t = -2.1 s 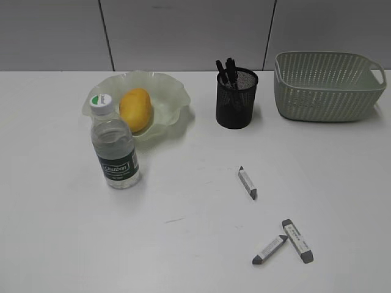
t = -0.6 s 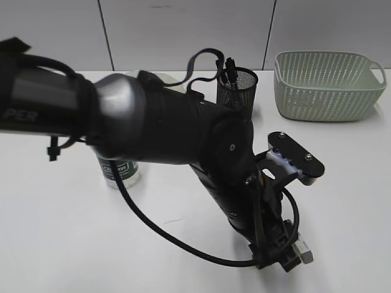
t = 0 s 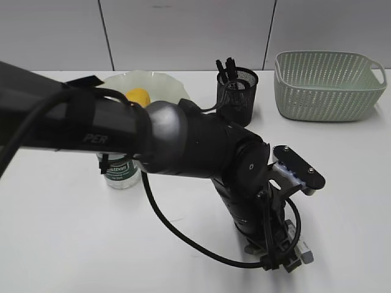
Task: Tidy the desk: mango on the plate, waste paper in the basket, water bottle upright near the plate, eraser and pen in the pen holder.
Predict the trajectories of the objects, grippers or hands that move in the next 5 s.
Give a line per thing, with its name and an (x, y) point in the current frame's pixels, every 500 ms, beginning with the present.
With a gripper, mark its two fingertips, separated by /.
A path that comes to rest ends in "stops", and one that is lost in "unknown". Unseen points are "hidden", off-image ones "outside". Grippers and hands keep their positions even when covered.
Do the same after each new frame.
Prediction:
grey and white eraser: (298, 241) (298, 241) (298, 241) (298, 241) (298, 241) (298, 241) (298, 241) (298, 241) (298, 241) (298, 241) (278, 182)
robot's left gripper: (269, 241)/(273, 247) (255, 58)/(259, 61) (256, 36)/(260, 38) (243, 42)/(253, 48) (231, 38)/(246, 45) (101, 30)/(121, 41) outside stops
robot's right gripper: outside outside outside outside outside outside outside outside outside (291, 232)/(313, 224) (282, 216)/(290, 213)

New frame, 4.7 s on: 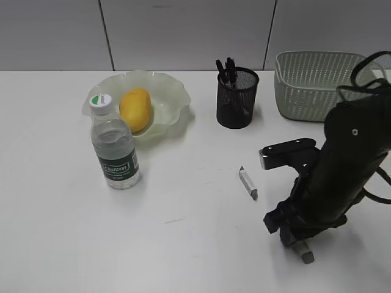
grey and white eraser: (298, 241) (266, 148) hidden hidden hidden (243, 109) (243, 109) hidden hidden (243, 109) (243, 109)
grey and white eraser: (247, 183) (247, 183) (247, 183) (247, 183) (247, 183) (247, 183) (247, 183) (247, 183) (244, 183) hidden (239, 57)
robot's left gripper: outside outside outside outside outside outside (85, 104)/(98, 112) (242, 163)/(270, 169) (237, 174)/(251, 175) (273, 55)/(278, 56) (243, 39)/(246, 40)
robot's right gripper: (285, 239)/(306, 232) (255, 133)/(264, 130) (246, 41)/(254, 39) (234, 48)/(259, 45) (327, 93)/(356, 82) outside stops

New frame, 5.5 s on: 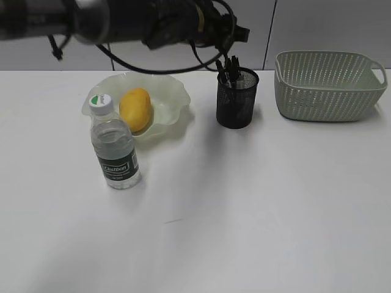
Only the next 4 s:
robot's left gripper: (210, 32)/(231, 35) (150, 53)/(168, 61) outside stops

